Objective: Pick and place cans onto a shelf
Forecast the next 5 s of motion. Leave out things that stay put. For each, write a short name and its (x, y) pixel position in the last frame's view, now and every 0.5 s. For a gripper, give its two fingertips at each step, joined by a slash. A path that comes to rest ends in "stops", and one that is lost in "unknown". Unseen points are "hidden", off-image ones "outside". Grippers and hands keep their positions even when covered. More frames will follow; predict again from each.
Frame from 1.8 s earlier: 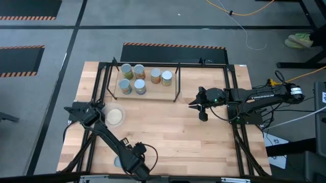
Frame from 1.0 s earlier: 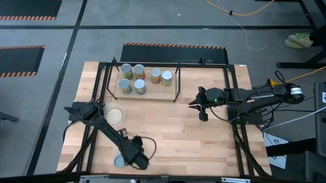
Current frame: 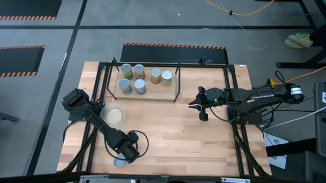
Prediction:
robot's left gripper: (127, 147)/(129, 151) (129, 149)/(131, 152) (131, 148)/(131, 149) (142, 140)/(142, 140) (161, 109)/(161, 109) (158, 86)/(158, 86) (155, 86)/(155, 86) (155, 85)/(155, 86) (155, 85)/(156, 86) (155, 86)/(156, 88) (157, 105)/(158, 107)

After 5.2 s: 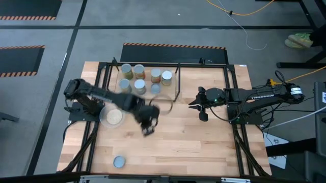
short can with silver lid: (119, 162) (119, 162) (119, 162) (119, 162) (119, 162) (119, 162) (124, 160) (127, 159) (128, 157) (131, 155) hidden
robot's left gripper: (150, 123)/(151, 125) (132, 151)/(133, 153) (118, 162)/(120, 163) (115, 163)/(117, 165) (113, 164)/(115, 165) (112, 164)/(114, 165) (116, 161)/(118, 162) (119, 159)/(121, 160) (122, 158)/(124, 159) (124, 156)/(126, 157) (128, 152)/(130, 153)

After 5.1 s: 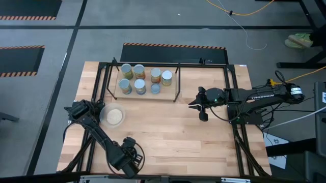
robot's left gripper: (128, 151)/(131, 152) (128, 150)/(130, 151) (128, 150)/(130, 151) (129, 150)/(130, 151) (142, 142)/(142, 142) (163, 122)/(163, 123) (168, 97)/(168, 98) (165, 85)/(165, 86) (168, 85)/(168, 85) stops

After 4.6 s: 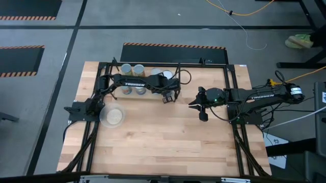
robot's left gripper: (167, 87)/(167, 88) (166, 86)/(167, 87) (169, 85)/(170, 87) (165, 81)/(165, 84) (142, 86)/(143, 89) (135, 95)/(136, 97) (128, 96)/(128, 98) (129, 101)/(129, 104) stops
robot's right gripper: (189, 107)/(189, 105) (189, 107)/(189, 105) (189, 107)/(189, 105) (189, 108)/(189, 106) (189, 108)/(189, 106) (189, 108)/(189, 105) (189, 108)/(189, 105) (189, 108)/(189, 105) (199, 106)/(198, 104) (203, 107)/(203, 104) (205, 106)/(205, 103)

